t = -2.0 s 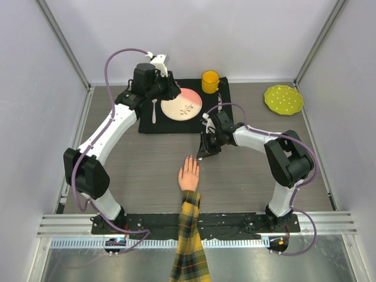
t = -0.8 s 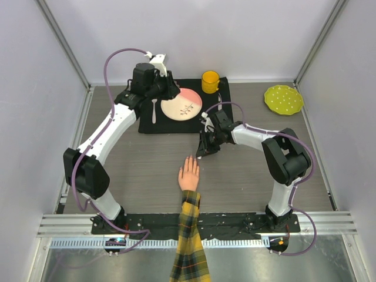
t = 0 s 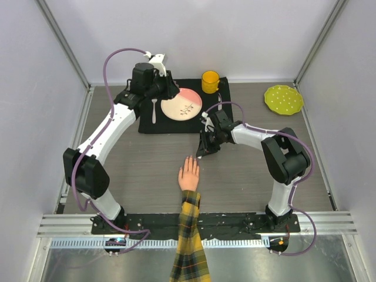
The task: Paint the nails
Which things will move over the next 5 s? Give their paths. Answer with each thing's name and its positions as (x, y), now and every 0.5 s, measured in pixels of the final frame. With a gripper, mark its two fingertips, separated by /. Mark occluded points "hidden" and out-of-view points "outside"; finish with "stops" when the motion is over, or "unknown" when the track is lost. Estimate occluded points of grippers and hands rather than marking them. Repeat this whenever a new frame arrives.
purple nail polish bottle: (176, 85) (176, 86) (175, 85) (176, 90) (178, 122) (178, 136) (179, 143) stops
white nail polish brush cap: (200, 156) (201, 157) (202, 153) (209, 133) (211, 120) (204, 122) (193, 129) (186, 135) (185, 136) stops
robot's left gripper: (174, 89)/(178, 90) (174, 90)/(178, 90) (173, 89)/(177, 89) (176, 95)/(181, 95) (179, 126)/(183, 128) (183, 140)/(185, 143) (180, 145)/(182, 149) stops
robot's right gripper: (198, 156)/(200, 156) (199, 157)/(201, 157) (201, 153)/(204, 153) (207, 130)/(209, 130) (210, 117)/(212, 117) (203, 119)/(206, 117) (185, 130)/(187, 128) (184, 132)/(186, 130) (182, 136)/(184, 133) stops

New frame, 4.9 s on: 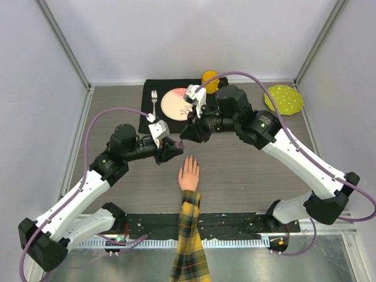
purple nail polish bottle: (180, 146) (179, 146) (178, 147) (173, 147) (168, 147) (168, 146) (172, 146) (180, 153) stops
white nail polish brush cap: (183, 137) (182, 139) (180, 142) (175, 142) (170, 141) (170, 140) (174, 141) (183, 148) (184, 150) (184, 150) (183, 148)
robot's left gripper: (181, 146)/(183, 151) (181, 146)/(183, 151) (180, 147)/(182, 151) (178, 148)/(180, 153) (169, 147)/(172, 150) (171, 145)/(174, 149) (173, 143)/(176, 147) (184, 154)/(185, 159) stops
robot's right gripper: (181, 135)/(183, 132) (180, 136)/(181, 133) (178, 142)/(179, 139) (175, 144)/(177, 141) (168, 142)/(171, 141) (166, 141)/(175, 139) (172, 138)/(189, 133) (189, 152)/(194, 143) (186, 156)/(188, 149) (183, 153)/(184, 149) (183, 152)/(183, 149)

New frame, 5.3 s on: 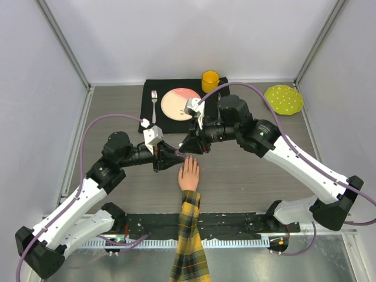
purple nail polish bottle: (179, 153) (173, 148) (169, 144) (174, 145) (181, 150) (181, 153) (180, 156) (176, 158) (165, 147) (168, 145) (175, 150)
white nail polish brush cap: (181, 146) (175, 141) (172, 137) (176, 139) (184, 145) (184, 147) (183, 150) (179, 152) (168, 141) (170, 139) (177, 144)
robot's left gripper: (182, 153)/(184, 158) (165, 142)/(169, 146) (167, 140)/(170, 143) (177, 143)/(179, 148) (184, 152)/(186, 156) (185, 153)/(186, 158) (185, 159)/(186, 163) (180, 157)/(182, 161) (168, 147)/(171, 150) (171, 144)/(174, 148) (181, 150)/(183, 154)
robot's right gripper: (180, 150)/(180, 147) (162, 140)/(166, 138) (161, 142)/(171, 138) (185, 140)/(196, 131) (180, 154)/(184, 147) (182, 149)/(184, 146) (181, 154)/(182, 151) (177, 153)/(179, 151) (166, 141)/(169, 140) (168, 144)/(183, 140) (186, 152)/(193, 143)

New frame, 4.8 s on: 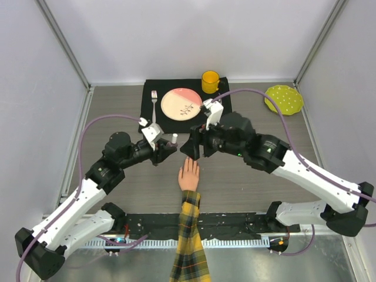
purple nail polish bottle: (172, 145) (178, 156) (180, 159) (180, 158) (180, 156) (174, 149) (169, 143) (169, 142) (176, 149) (179, 154) (176, 153)
white nail polish brush cap: (175, 139) (181, 150) (183, 153) (183, 152) (183, 150) (177, 142) (172, 136) (172, 136) (179, 143) (182, 148) (179, 147)
robot's left gripper: (174, 144)/(176, 148) (184, 158)/(185, 163) (185, 161)/(185, 166) (184, 159)/(185, 164) (184, 157)/(185, 162) (173, 141)/(176, 145) (170, 140)/(173, 144) (170, 139)/(173, 143) (182, 150)/(183, 155) (183, 155)/(184, 159) (182, 154)/(183, 159)
robot's right gripper: (181, 148)/(194, 141) (183, 158)/(187, 149) (183, 157)/(184, 150) (183, 156)/(184, 152) (183, 154)/(183, 151) (170, 140)/(173, 137) (168, 138)/(172, 137) (178, 147)/(191, 139) (178, 151)/(184, 140) (179, 150)/(181, 145) (179, 150)/(180, 147)

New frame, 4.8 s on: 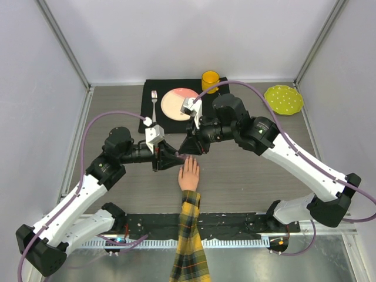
purple nail polish bottle: (179, 155) (168, 147) (163, 145) (170, 148) (176, 154) (176, 155) (171, 153) (168, 149) (173, 150) (178, 157) (177, 156)
white nail polish brush cap: (182, 149) (170, 141) (166, 139) (173, 142) (179, 149) (179, 150) (174, 147) (171, 143) (176, 144) (181, 151) (180, 150)
robot's left gripper: (183, 155)/(184, 160) (170, 146)/(173, 149) (166, 145)/(169, 149) (168, 144)/(171, 147) (180, 156)/(182, 160) (182, 158)/(183, 163) (172, 153)/(174, 157) (170, 147)/(173, 151) (176, 150)/(178, 154) (182, 158)/(183, 162) (181, 157)/(182, 161)
robot's right gripper: (179, 151)/(180, 148) (168, 141)/(170, 140) (162, 140)/(168, 138) (177, 139)/(191, 134) (177, 156)/(181, 149) (179, 155)/(179, 154) (169, 150)/(172, 148) (164, 144)/(175, 141) (183, 146)/(194, 137) (179, 154)/(183, 147) (178, 152)/(179, 150)

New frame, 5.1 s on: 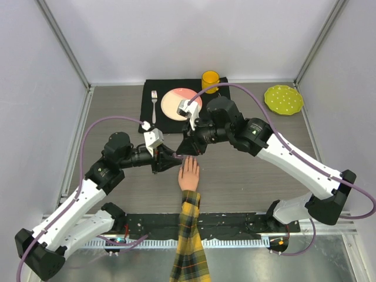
purple nail polish bottle: (177, 156) (167, 148) (168, 146) (175, 152) (178, 156) (178, 157) (172, 153) (163, 148) (167, 146) (175, 153) (178, 158)
white nail polish brush cap: (180, 150) (170, 142) (172, 140) (179, 146) (181, 150) (182, 152) (175, 148) (166, 142) (170, 140) (179, 147) (182, 152)
robot's left gripper: (180, 155)/(181, 160) (168, 146)/(171, 150) (170, 144)/(173, 148) (179, 153)/(181, 157) (181, 157)/(183, 161) (182, 158)/(183, 163) (176, 152)/(178, 156) (166, 147)/(169, 151) (169, 144)/(172, 148) (181, 156)/(183, 160) (182, 159)/(183, 163)
robot's right gripper: (178, 151)/(179, 149) (168, 141)/(171, 140) (167, 143)/(180, 139) (184, 146)/(193, 135) (181, 157)/(183, 150) (179, 156)/(181, 151) (175, 149)/(176, 148) (164, 143)/(167, 142) (170, 142)/(184, 138) (181, 153)/(185, 147) (181, 155)/(186, 148)

